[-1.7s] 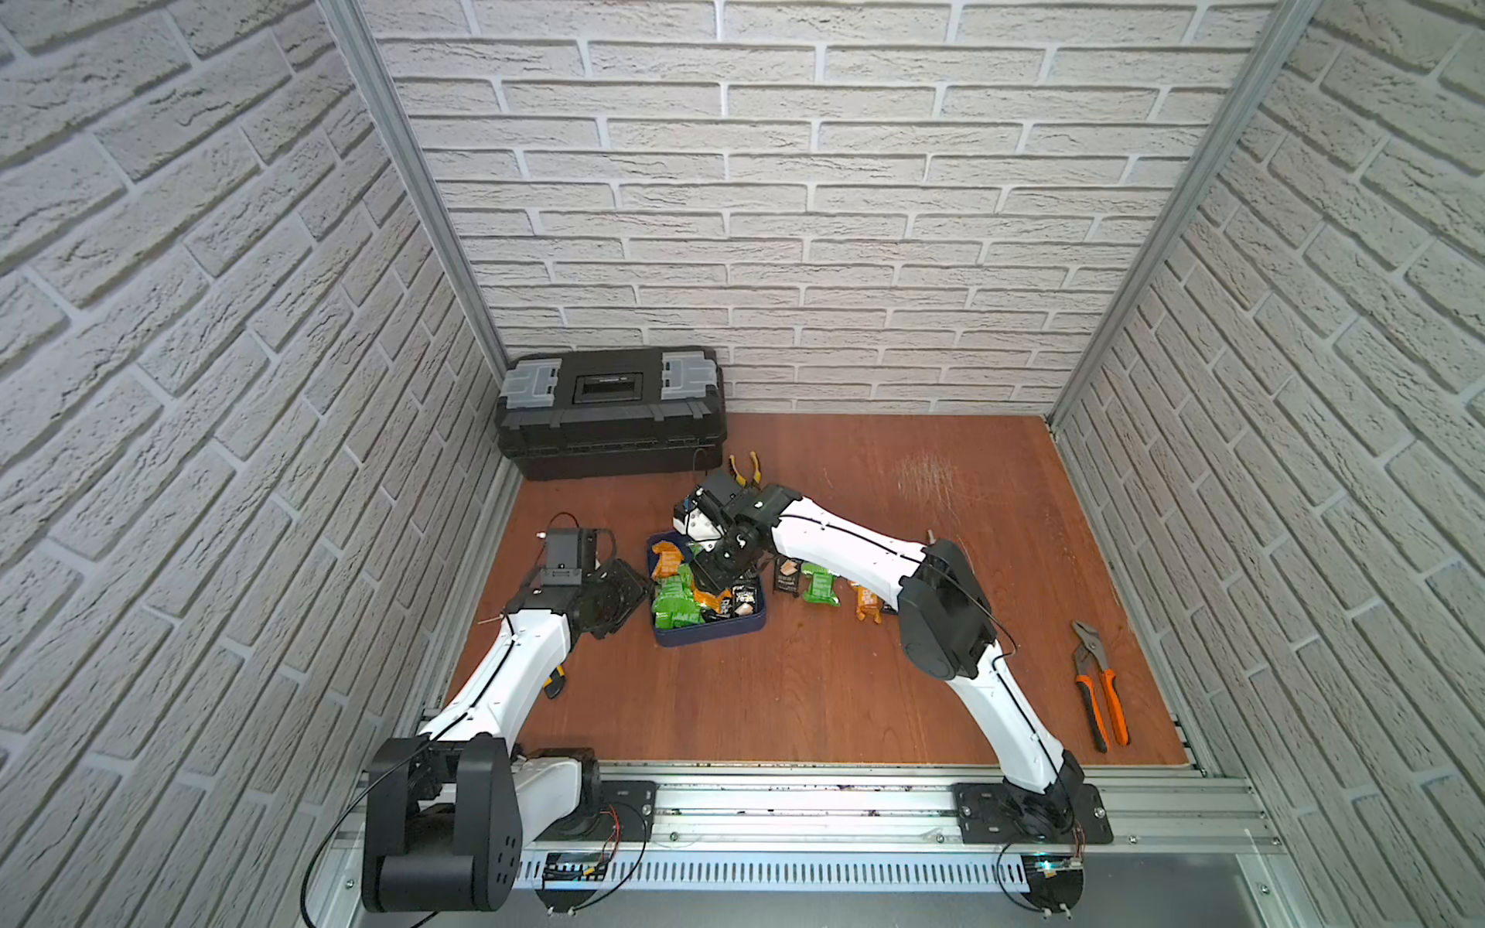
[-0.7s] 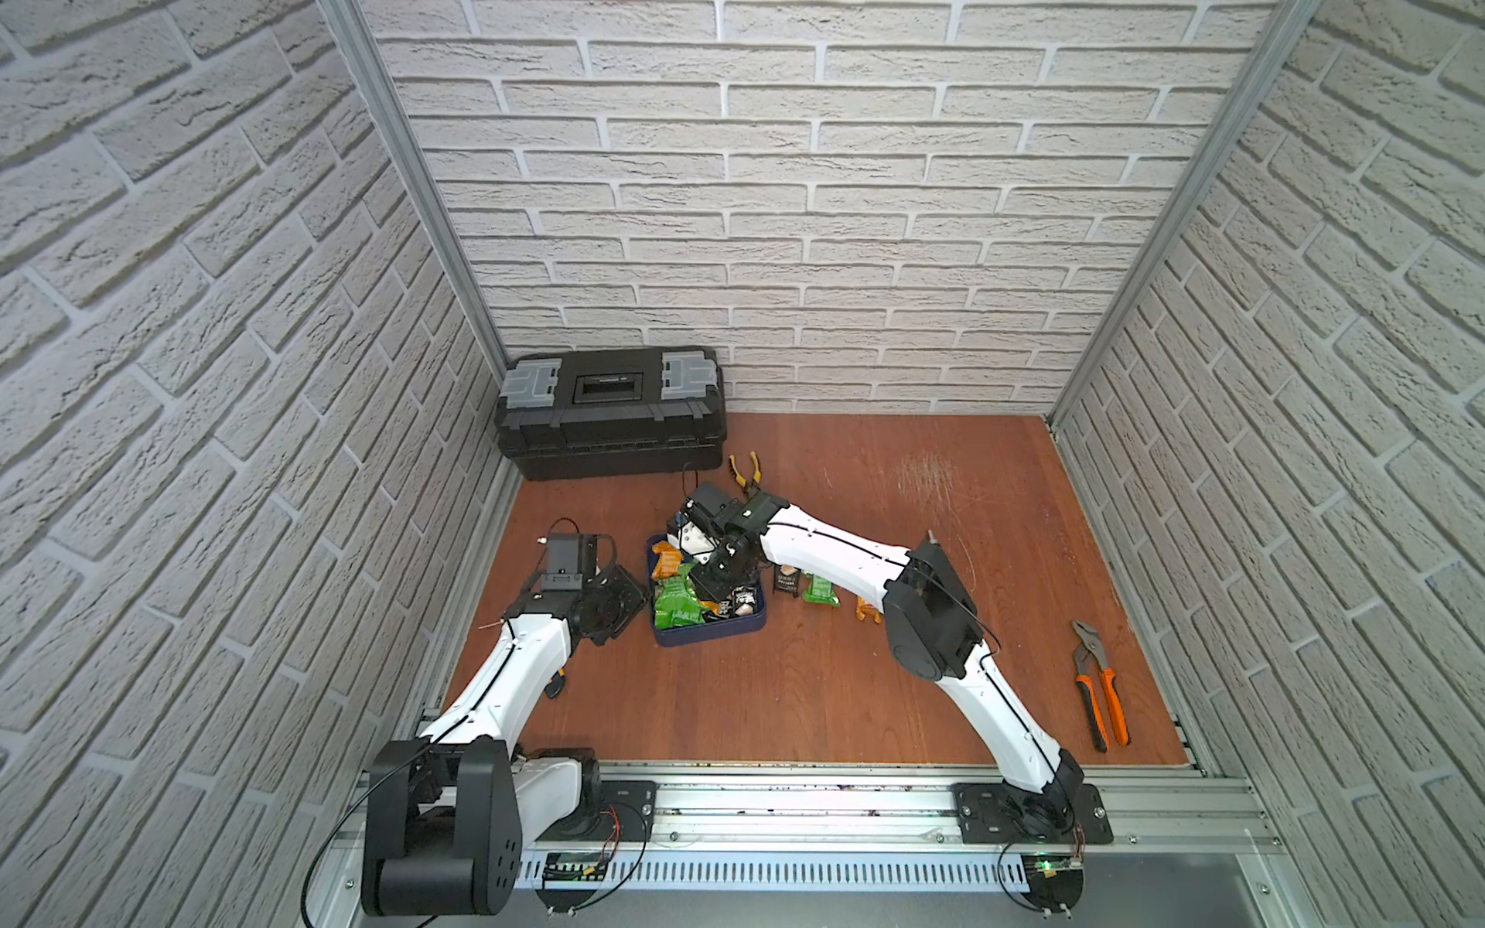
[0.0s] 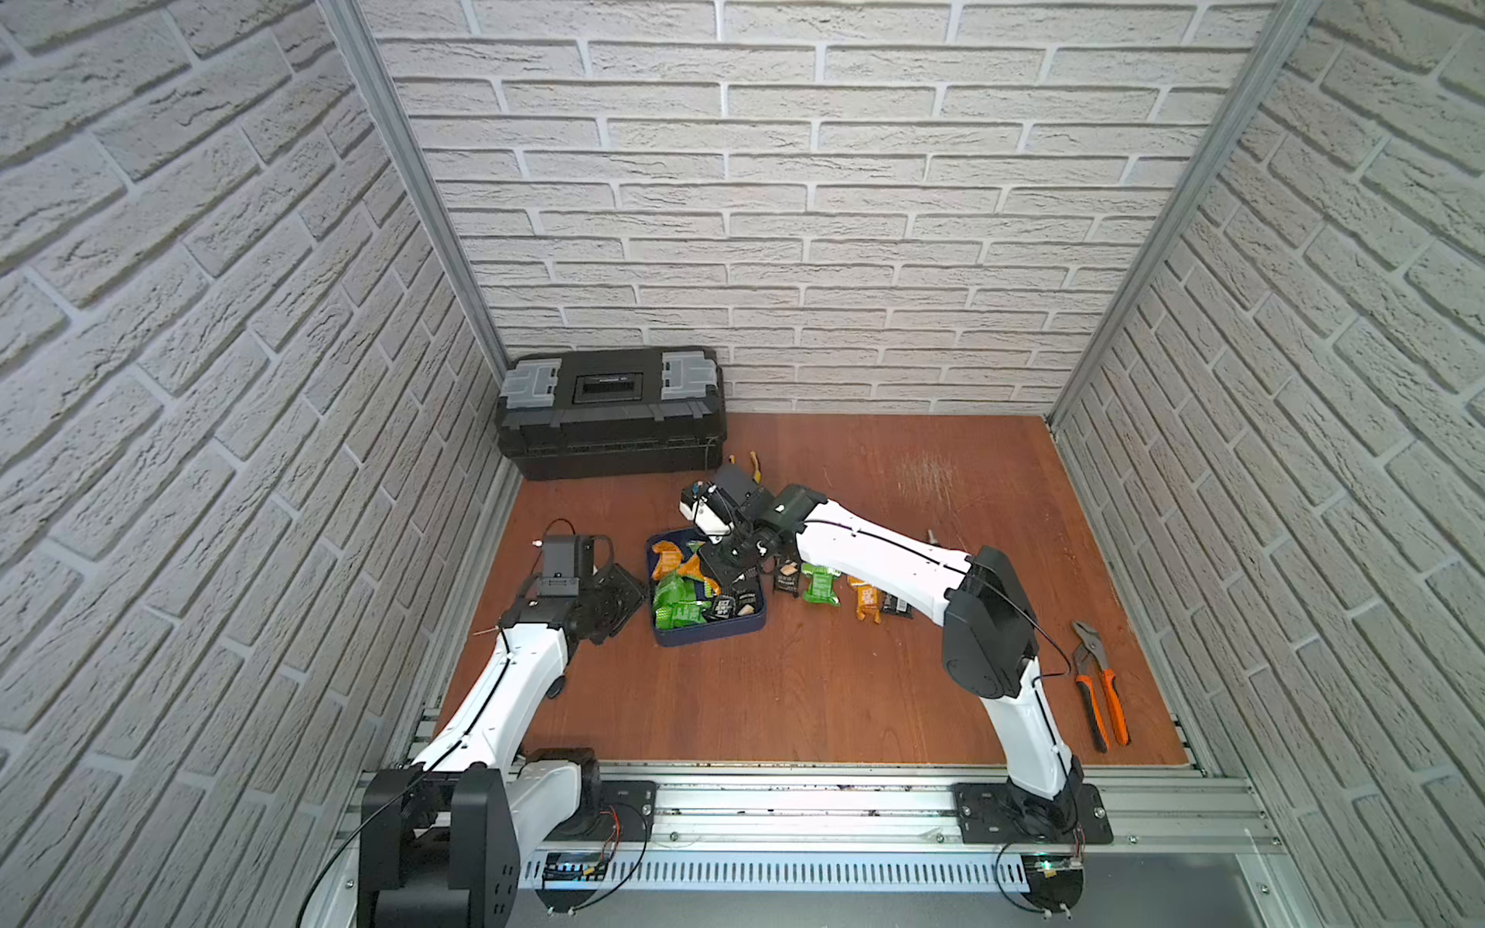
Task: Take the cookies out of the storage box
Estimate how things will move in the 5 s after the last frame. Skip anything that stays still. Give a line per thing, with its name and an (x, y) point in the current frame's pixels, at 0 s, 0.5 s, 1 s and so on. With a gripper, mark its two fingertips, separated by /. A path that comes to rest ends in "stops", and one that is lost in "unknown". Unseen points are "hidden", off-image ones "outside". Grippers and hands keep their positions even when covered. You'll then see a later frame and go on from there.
orange cookie packet: (698, 573) (784, 536) (839, 542) (851, 545) (851, 545) (851, 545) (851, 545) (851, 545) hidden hidden (851, 545)
green cookie packet: (705, 561) (705, 561) (705, 561) (705, 561) (705, 561) (705, 561) (705, 561) (705, 561) (705, 561) (723, 561) (746, 557)
robot's left gripper: (634, 605)/(648, 588) (636, 610)/(652, 593) (636, 604)/(657, 588) (652, 588)/(677, 576) (659, 577)/(697, 568) (666, 588)/(696, 583) (672, 586)/(691, 583) (672, 565)/(691, 561) (668, 562)/(688, 556) (677, 570)/(697, 565) (745, 530)/(764, 529)
robot's right gripper: (704, 571)/(717, 561) (781, 536)/(797, 533) (834, 525)/(849, 527) (842, 535)/(862, 537) (846, 531)/(877, 535) (858, 557)/(891, 562) (858, 555)/(889, 561) (802, 563)/(827, 563) (765, 588)/(786, 587) (750, 585)/(771, 583) (847, 556)/(870, 559)

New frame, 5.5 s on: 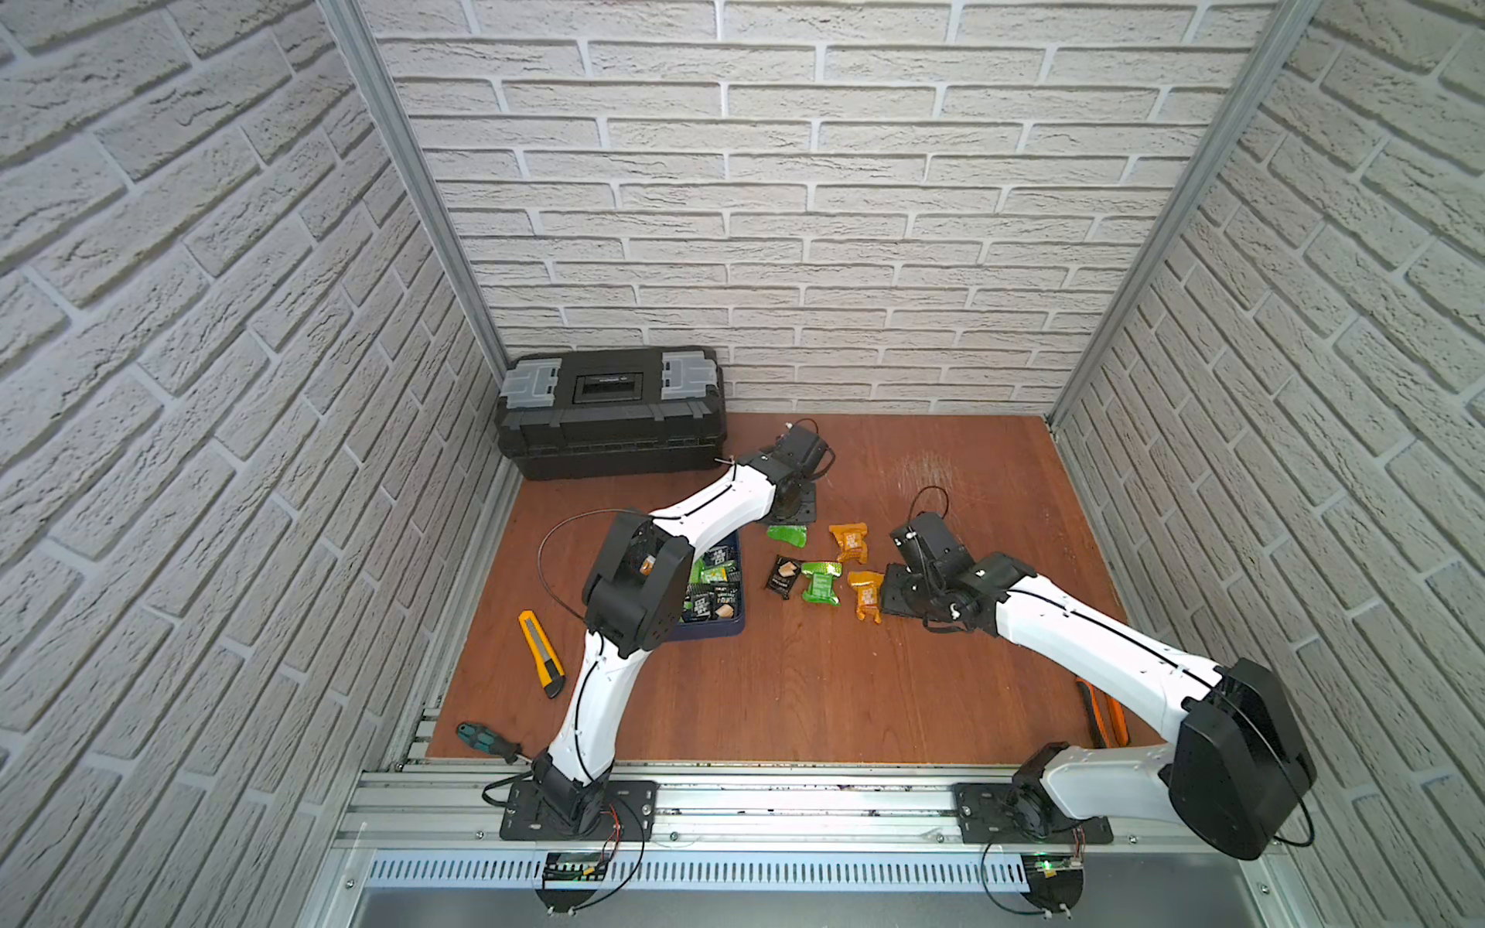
green cookie packet: (787, 534) (817, 541) stops
green cookie packet: hidden (687, 566) (687, 566) (687, 567) (687, 568) (687, 568) (687, 568) (686, 568) (684, 568) (683, 560) (712, 548)
robot's left gripper: (785, 512)/(802, 512) (814, 523)/(832, 522) (805, 531)/(836, 530) (750, 483)/(784, 478) (674, 559)/(707, 548) (682, 558)/(713, 548) (681, 552)/(713, 549) (679, 552)/(706, 552) (681, 556)/(701, 556) (679, 546)/(697, 545) (699, 522)/(718, 520)
robot's right gripper: (882, 590)/(906, 596) (894, 591)/(918, 598) (894, 592)/(920, 599) (858, 576)/(882, 580) (801, 580)/(824, 582) (799, 583)/(821, 584) (799, 583)/(821, 584) (799, 582)/(822, 584) (799, 583)/(822, 584) (802, 580)/(825, 581) (813, 576)/(836, 578)

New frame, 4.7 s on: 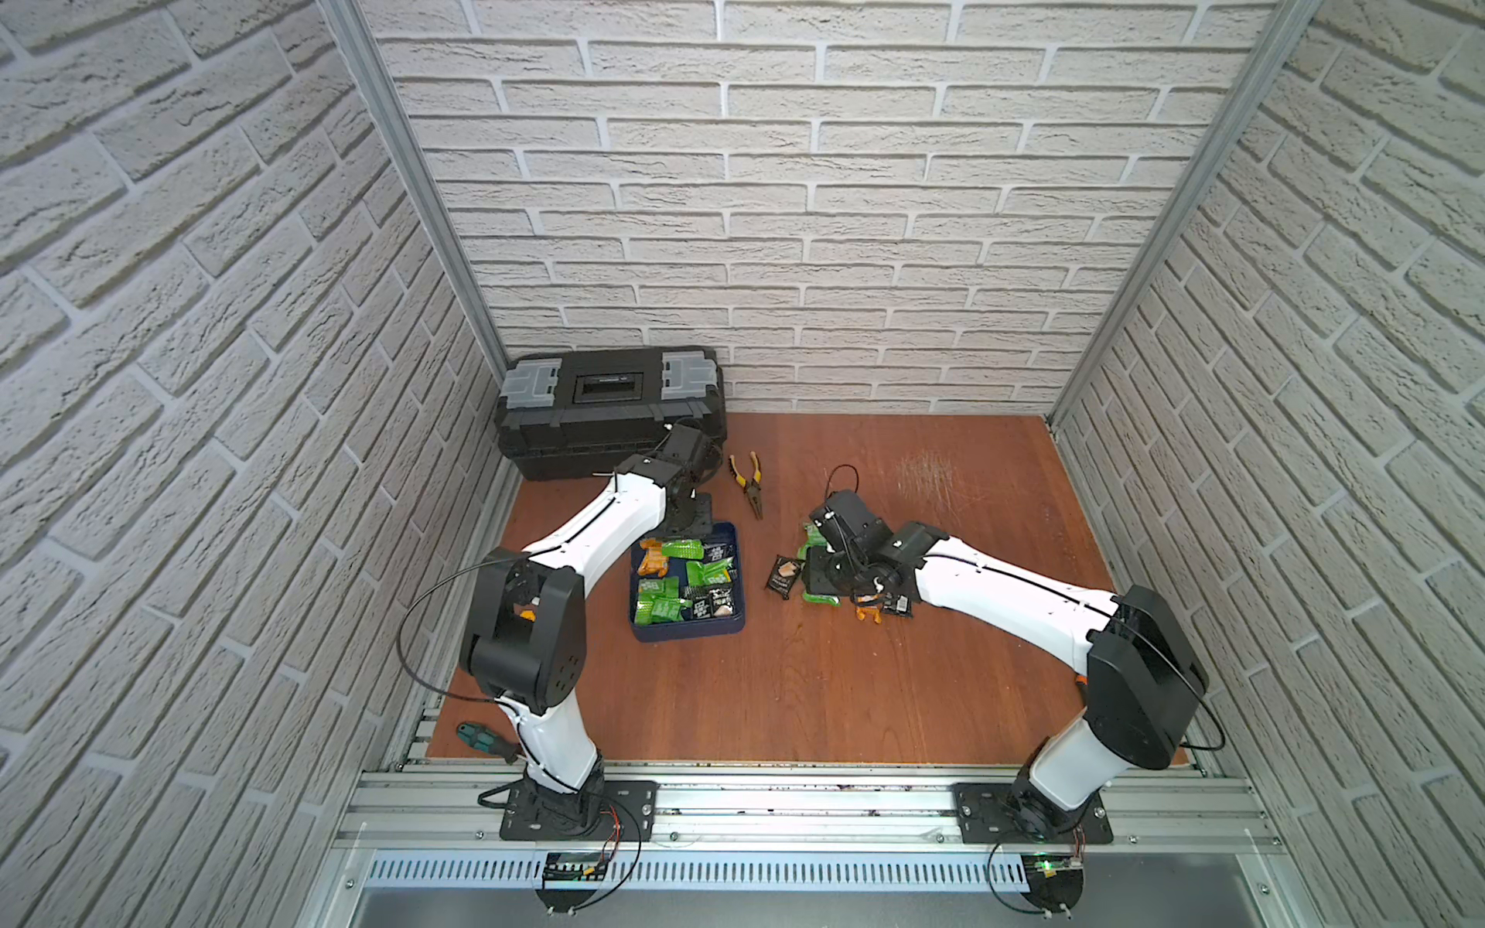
green cookie packet: (682, 550) (732, 547) (773, 547) (777, 542) (782, 536) hidden hidden hidden hidden (782, 536) (782, 536)
robot's left gripper: (678, 530)/(697, 528) (740, 512)/(759, 511) (771, 527)/(788, 527) (775, 527)/(802, 525) (742, 489)/(772, 483) (601, 546)/(629, 530) (605, 615)/(620, 601) (635, 618)/(649, 609) (599, 607)/(616, 592) (594, 616)/(610, 599) (593, 619)/(609, 602)
robot's right gripper: (803, 576)/(826, 578) (834, 583)/(858, 586) (852, 579)/(876, 584) (853, 578)/(876, 584) (831, 560)/(854, 564) (730, 570)/(752, 568) (680, 587)/(704, 583) (679, 584)/(705, 579) (660, 565)/(693, 561) (658, 569)/(689, 566) (665, 576)/(687, 574)

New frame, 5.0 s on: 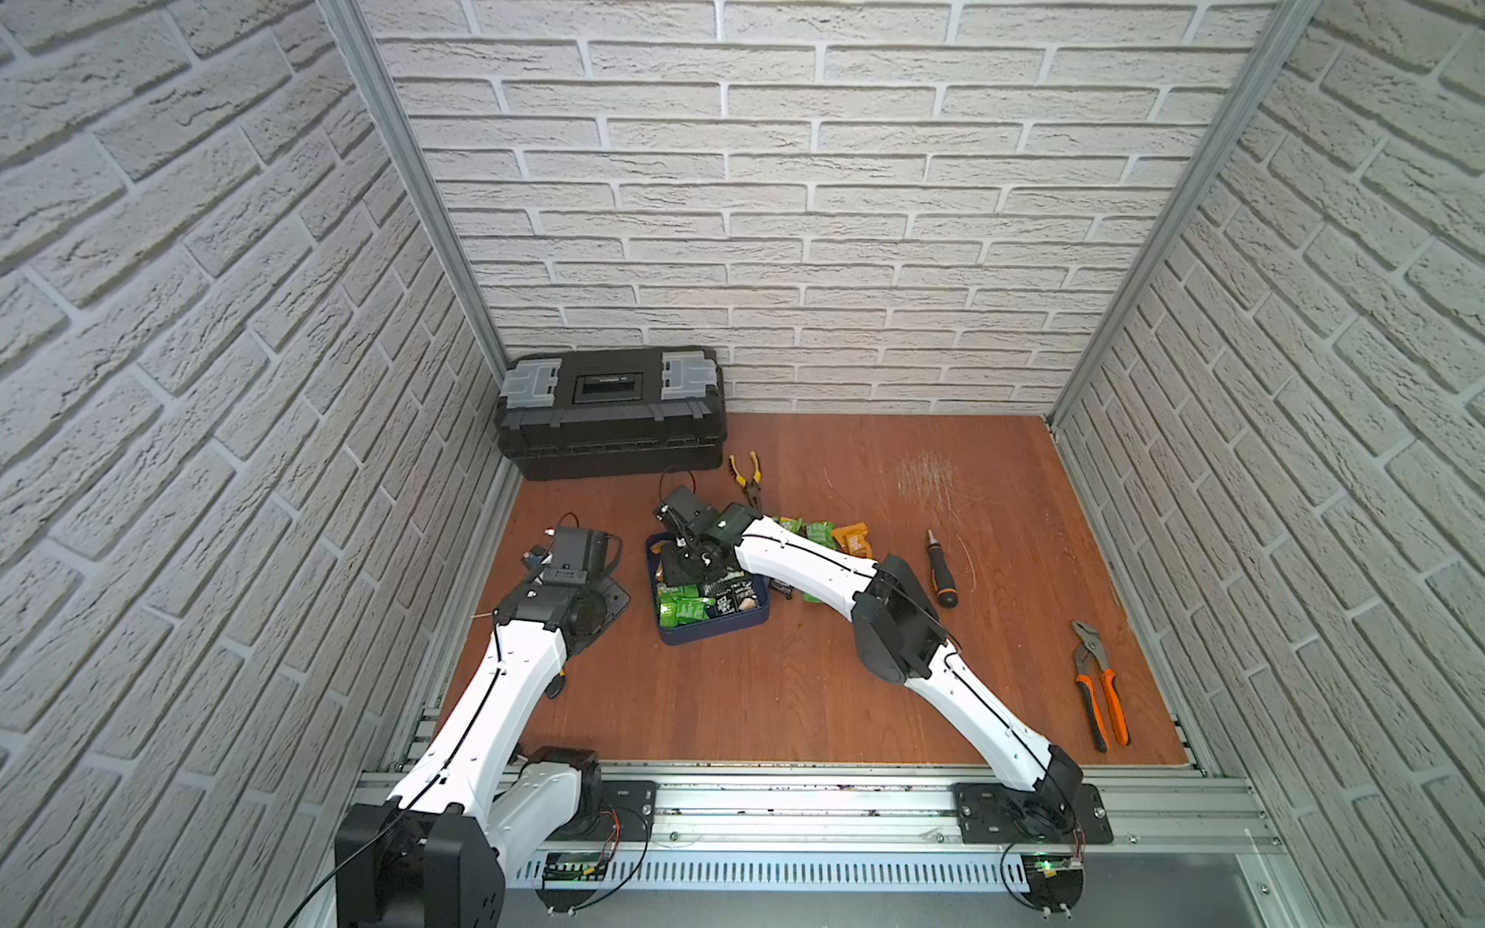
orange cookie packet: hidden (664, 564) (657, 543) (755, 545) (804, 574) (841, 609) (870, 638) stops
robot's right gripper: (665, 576)/(687, 574) (678, 576)/(679, 576) (679, 553)/(680, 553) (756, 555)/(757, 556) (860, 621)/(861, 621) (878, 652)/(879, 652) (882, 636)/(906, 649) (764, 569)/(790, 566) (706, 577)/(737, 566) (717, 586)/(748, 574) (723, 586)/(754, 577)

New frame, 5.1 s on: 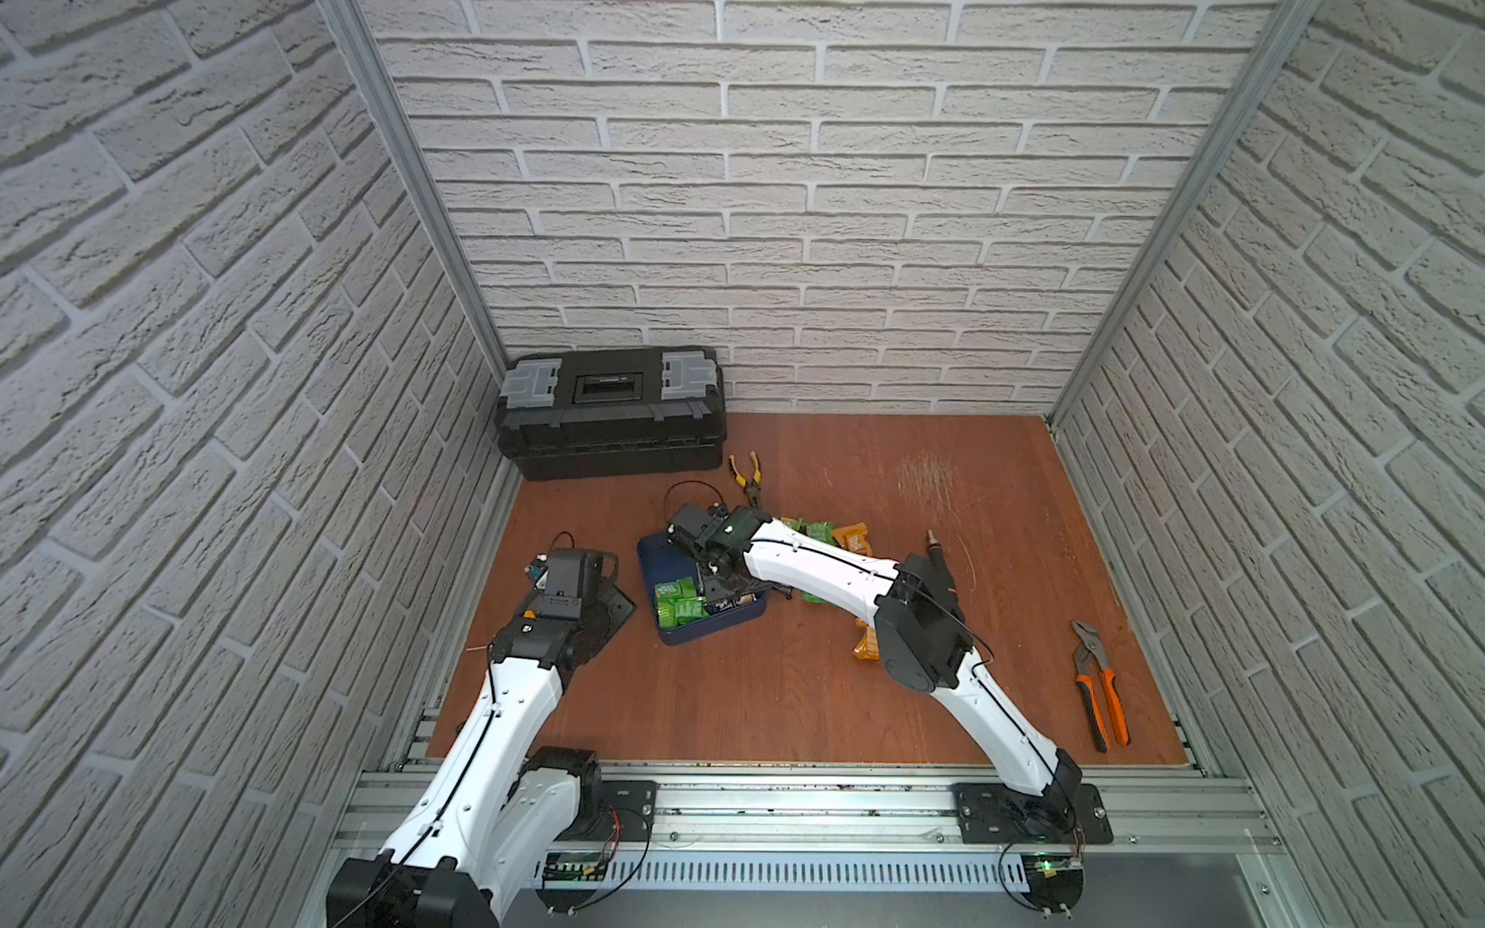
black cookie packet: (740, 589) (740, 589) (729, 593) (723, 594) (722, 594) (722, 594) (717, 573) (782, 571) (809, 598) (834, 627) (835, 629)
robot's right gripper: (723, 585)/(755, 577) (719, 584)/(746, 578) (693, 578)/(724, 566) (702, 586)/(736, 573) (707, 588)/(732, 580) (709, 587)/(728, 581) (703, 557)/(723, 552) (761, 552)/(782, 549) (826, 622)/(847, 622) (819, 614)/(852, 615) (740, 587)/(764, 580)

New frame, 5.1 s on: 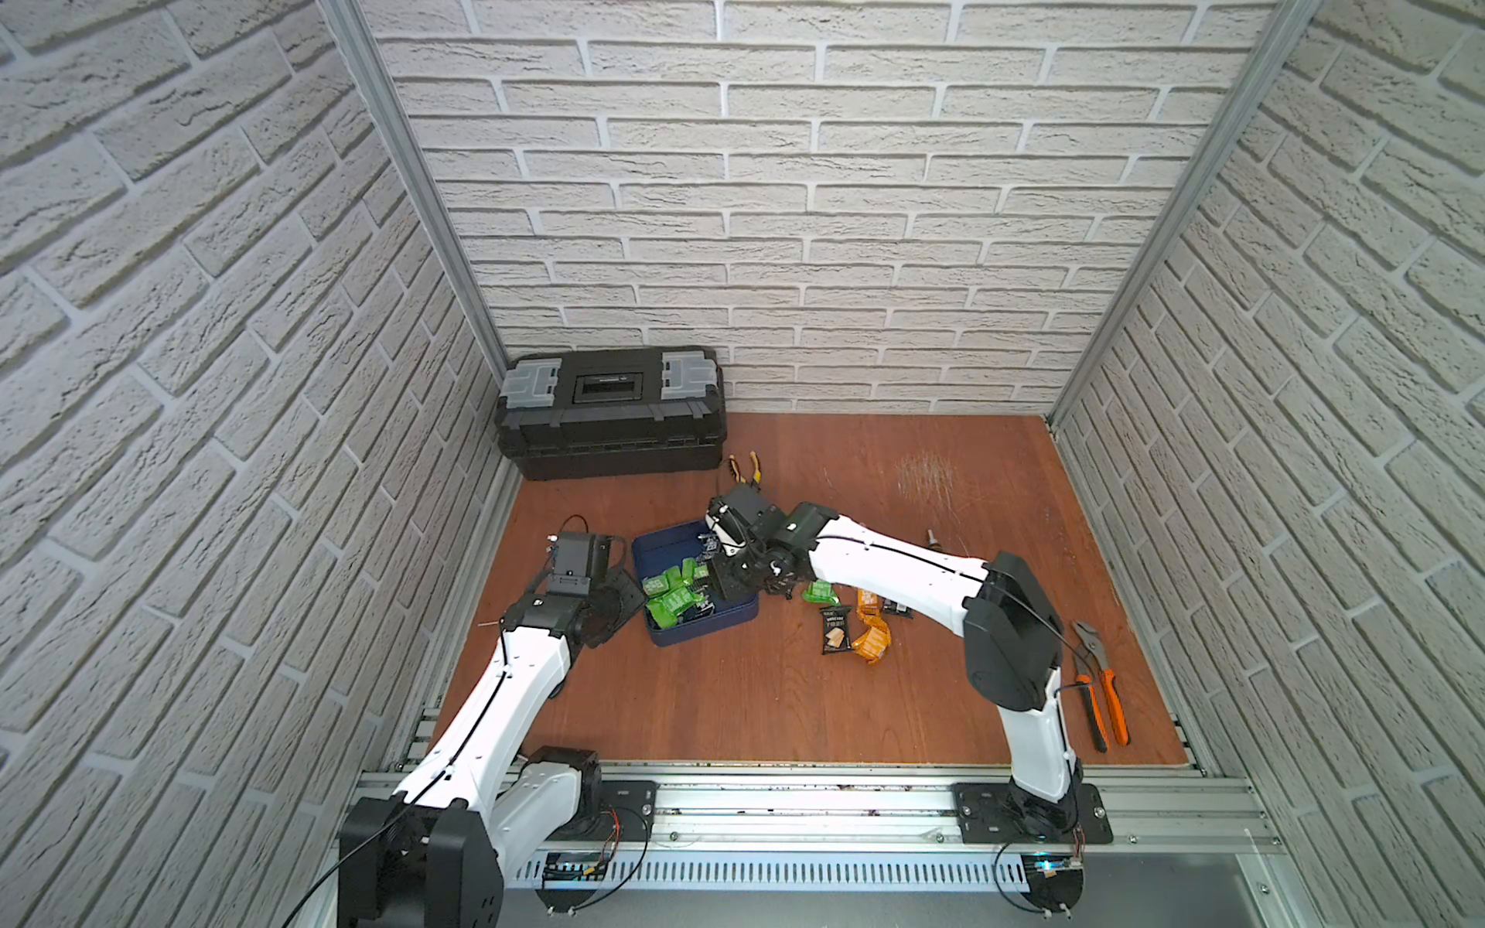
green cookie packet: (671, 606) (671, 608) (668, 607) (666, 606) (670, 603) (681, 595) (698, 578) (757, 592) (793, 620) stops
robot's left gripper: (620, 611)/(641, 590) (625, 614)/(643, 596) (628, 622)/(641, 608) (631, 620)/(642, 608) (627, 617)/(638, 605) (626, 609)/(637, 597) (626, 606)/(637, 594) (624, 606)/(636, 595) (622, 606)/(635, 595) (618, 604)/(634, 590) (631, 550)/(667, 544)
robot's right gripper: (713, 586)/(737, 578) (678, 599)/(704, 593) (666, 601)/(687, 598) (675, 595)/(676, 595) (681, 589)/(682, 589) (696, 577)/(697, 577) (707, 561)/(708, 561) (775, 573)/(775, 573) (806, 602)/(807, 602) (802, 612)/(803, 612) (801, 590)/(819, 590)

